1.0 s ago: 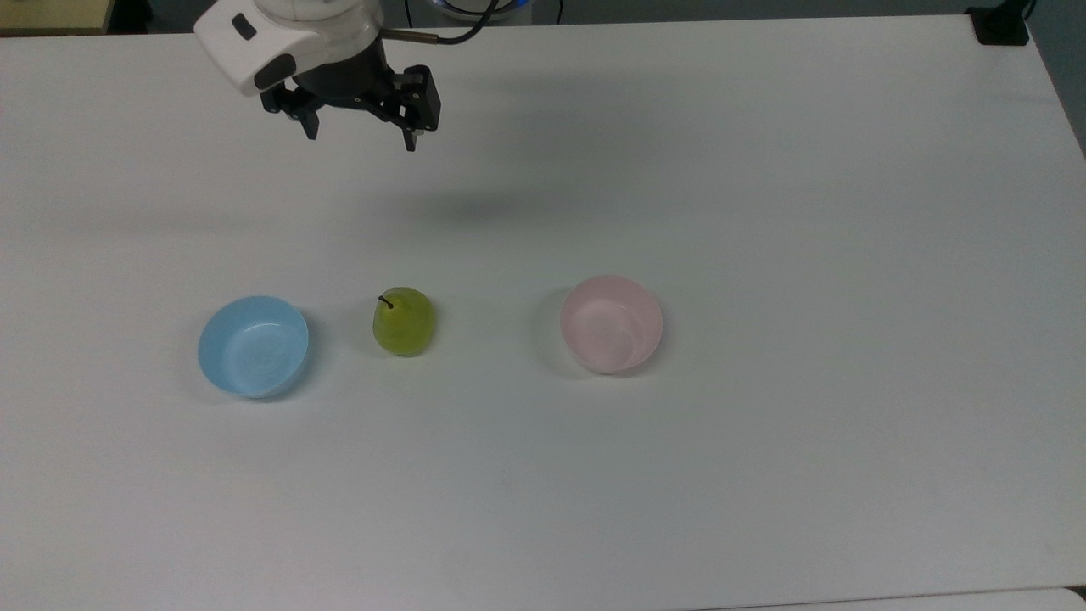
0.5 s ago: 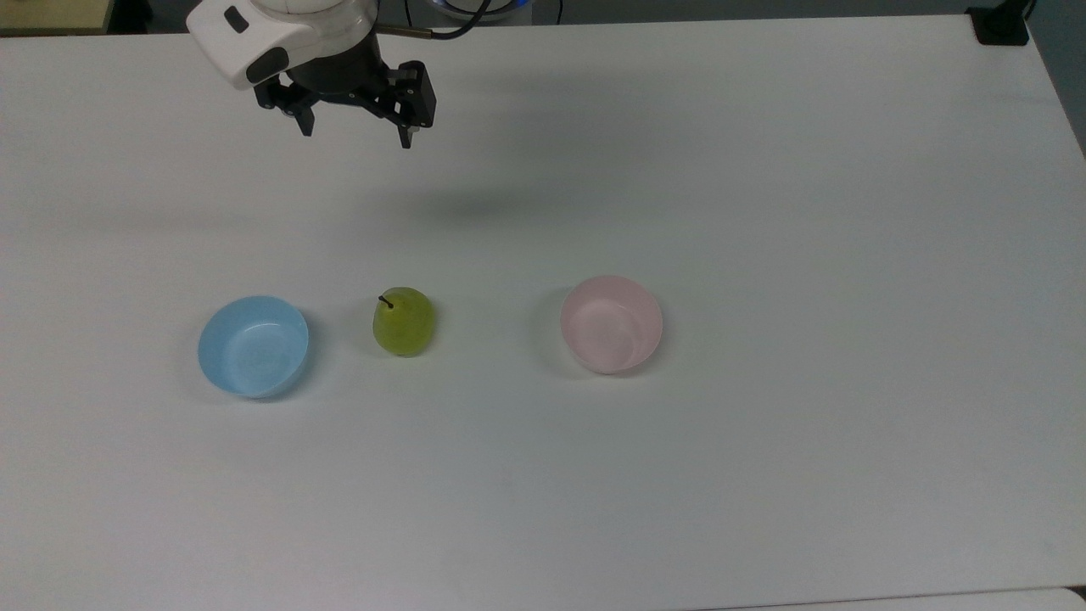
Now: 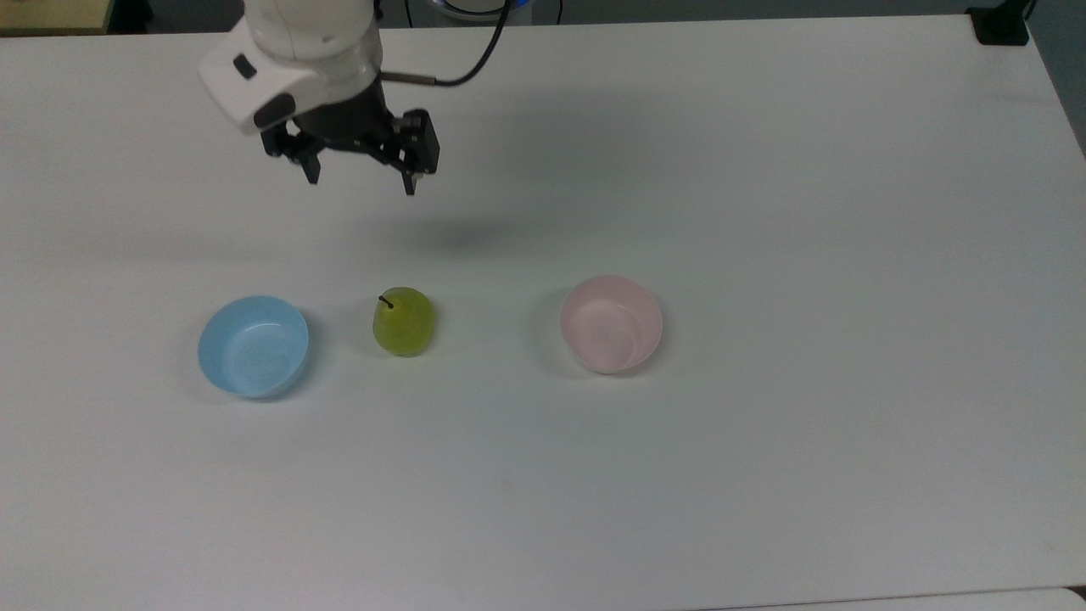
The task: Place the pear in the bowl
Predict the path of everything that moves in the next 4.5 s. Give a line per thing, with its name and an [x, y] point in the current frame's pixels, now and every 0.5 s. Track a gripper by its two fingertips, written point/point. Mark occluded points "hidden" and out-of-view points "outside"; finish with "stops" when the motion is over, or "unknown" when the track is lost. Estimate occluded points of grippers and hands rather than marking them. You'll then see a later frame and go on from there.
green pear: [404, 321] [404, 321] [401, 322] [392, 326] [400, 322] [466, 308] [585, 305] [616, 323] [616, 335] [616, 336]
gripper: [320, 178]/[407, 188] [339, 280]/[418, 289] [362, 312]/[438, 317] [367, 318]/[417, 321] [367, 308]/[420, 315] [452, 295]/[508, 300] [580, 289]/[634, 291] [592, 314]/[646, 315] [580, 309]/[659, 311] [488, 225]/[575, 234]

